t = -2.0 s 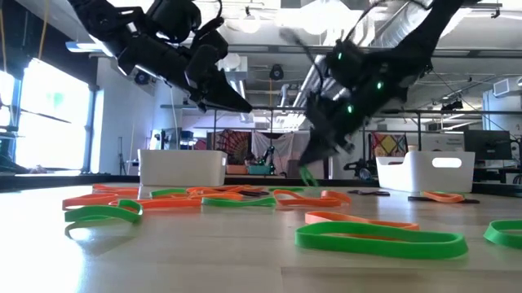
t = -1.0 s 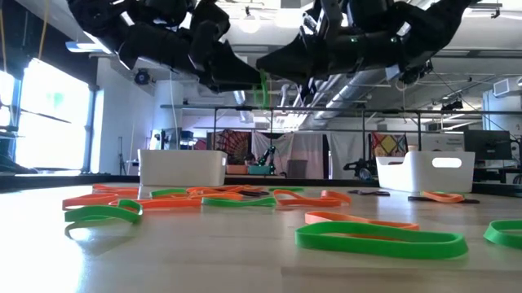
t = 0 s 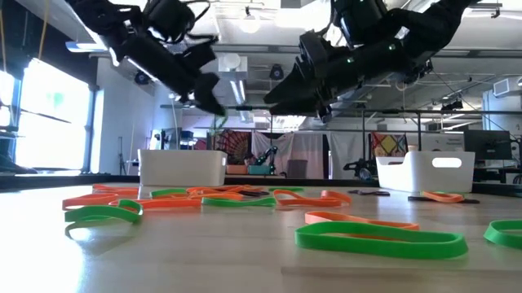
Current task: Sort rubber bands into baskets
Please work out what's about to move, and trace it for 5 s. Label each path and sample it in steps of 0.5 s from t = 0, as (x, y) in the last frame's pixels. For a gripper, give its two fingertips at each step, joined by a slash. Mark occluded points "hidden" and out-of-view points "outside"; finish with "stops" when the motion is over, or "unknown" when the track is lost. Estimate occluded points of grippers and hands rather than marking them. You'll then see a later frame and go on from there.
green rubber band: (218, 125) (186, 138) hidden hidden hidden hidden hidden hidden hidden hidden hidden
orange rubber band: (117, 188) (117, 188) (117, 188) (117, 188) (117, 188) (117, 188) (117, 188) (119, 188) (145, 173) (207, 136) (269, 98)
robot's left gripper: (226, 114)/(226, 114) (193, 136)/(193, 136) (192, 143)/(196, 144) (213, 124)/(216, 124) (175, 133)/(171, 132) (141, 156)/(133, 156) (137, 179)/(130, 183) (134, 192)/(129, 195) (163, 175)/(163, 175) (245, 107)/(245, 107) (273, 80)/(273, 80)
robot's right gripper: (266, 101)/(271, 112) (265, 99)/(269, 108) (265, 100)/(270, 110) (266, 103)/(271, 112) (268, 108)/(273, 116) (269, 110)/(274, 118) (269, 111)/(274, 119) (270, 111)/(274, 119) (271, 114)/(276, 122) (267, 104)/(272, 115) (259, 82)/(267, 100)

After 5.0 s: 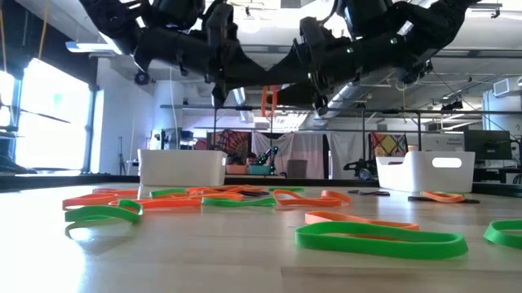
orange rubber band: (269, 98) (273, 94) (308, 115) (390, 145) hidden hidden hidden hidden hidden hidden hidden
orange rubber band: (244, 189) (244, 189) (244, 189) (244, 189) (244, 189) (244, 189) (244, 189) (244, 189) (244, 189) (246, 187) (270, 164)
robot's left gripper: (273, 80)/(273, 80) (275, 80)/(276, 77) (267, 96)/(272, 88) (264, 102)/(269, 96) (263, 104)/(268, 99) (266, 98)/(270, 93) (266, 102)/(266, 102) (248, 137)/(250, 136) (257, 171)/(263, 172) (258, 187)/(261, 188) (273, 147)/(273, 147)
robot's right gripper: (259, 82)/(267, 100) (267, 99)/(268, 100) (312, 111)/(312, 111) (396, 142)/(396, 142) (415, 164)/(416, 163) (412, 161)/(419, 158) (382, 136)/(382, 136) (347, 111)/(349, 113) (340, 103)/(344, 106) (340, 103)/(344, 105) (334, 107)/(337, 111)

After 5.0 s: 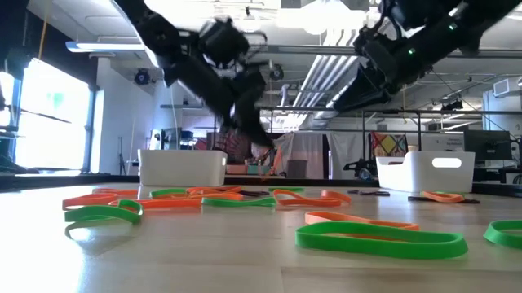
orange rubber band: (270, 164) (299, 98) (303, 94) (313, 96) (353, 118) (395, 140) hidden hidden hidden hidden hidden
robot's left gripper: (273, 147)/(273, 147) (304, 82)/(304, 82) (309, 69)/(309, 69) (306, 77)/(307, 75) (302, 86)/(307, 78) (299, 92)/(304, 85) (295, 102)/(300, 95) (290, 110)/(294, 106) (293, 99)/(294, 99) stops
robot's right gripper: (334, 107)/(337, 111) (319, 89)/(322, 96) (311, 92)/(313, 96) (314, 95)/(314, 95) (364, 116)/(364, 116) (416, 140)/(416, 140) (423, 163)/(433, 161) (395, 128)/(397, 128) (373, 128)/(381, 132) (368, 178)/(381, 179) (367, 196)/(373, 196)

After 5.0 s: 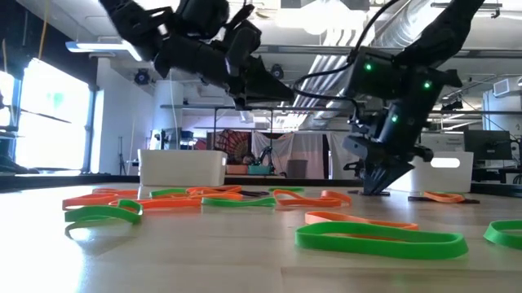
black band: (369, 193) (329, 171) (308, 130) (297, 115) (288, 122) (265, 83) (135, 65) hidden hidden hidden hidden
robot's left gripper: (294, 97)/(294, 97) (272, 117)/(272, 116) (277, 110)/(280, 104) (278, 105)/(282, 98) (287, 96)/(287, 96) (258, 78)/(258, 78) outside outside outside outside outside
robot's right gripper: (367, 196)/(373, 196) (320, 149)/(320, 149) (286, 97)/(287, 97) (285, 88)/(285, 88) (285, 85)/(286, 88) (284, 78)/(292, 84) (285, 81)/(293, 86) (286, 82)/(294, 88) stops

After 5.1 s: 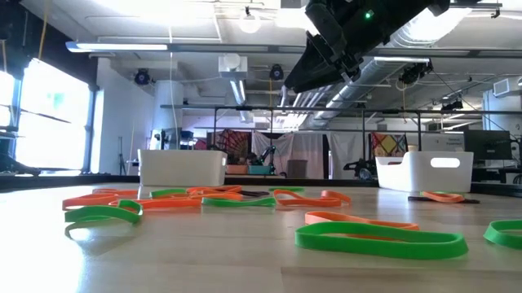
orange rubber band: (115, 193) (115, 193) (115, 193) (115, 193) (115, 193) (132, 181) (165, 156) (202, 126) (228, 104) (238, 93) (241, 87)
robot's left gripper: outside (21, 82)/(4, 62) (137, 117)/(134, 114) (136, 170)/(128, 171) (135, 195)/(125, 197) (140, 185)/(139, 185) (178, 142)/(178, 142) (217, 114)/(217, 114) (246, 83)/(246, 83) (247, 78)/(247, 78) (249, 69)/(249, 69)
robot's right gripper: (287, 85)/(295, 90) (287, 86)/(295, 91) (287, 92)/(295, 95) (289, 97)/(297, 100) (290, 102)/(299, 104) (288, 103)/(295, 104) (285, 120)/(285, 120) (300, 135)/(300, 136) (291, 125)/(292, 125) (292, 119)/(297, 121) (281, 105)/(287, 109)

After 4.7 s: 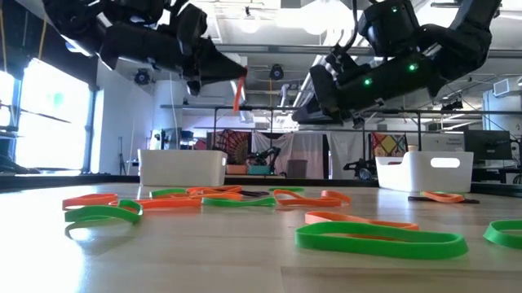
orange rubber band: (240, 90) (241, 85) (247, 59) (250, 55) (293, 83) (346, 117) (389, 144) hidden hidden hidden hidden
robot's left gripper: (248, 73)/(248, 73) (249, 69)/(249, 69) (254, 42)/(254, 42) (256, 31)/(256, 29) (253, 51)/(255, 41) (252, 58)/(253, 48) (252, 58)/(253, 47) (252, 56)/(253, 46) (252, 56)/(252, 55) (235, 102)/(236, 101) (216, 163)/(217, 162)
robot's right gripper: (292, 119)/(297, 121) (265, 82)/(274, 91) (246, 43)/(252, 60) (241, 53)/(241, 54) (258, 65)/(258, 65) (344, 102)/(344, 102) (401, 148)/(402, 148) (405, 165)/(411, 163) (378, 149)/(380, 149) (331, 120)/(332, 120) (320, 105)/(323, 108)

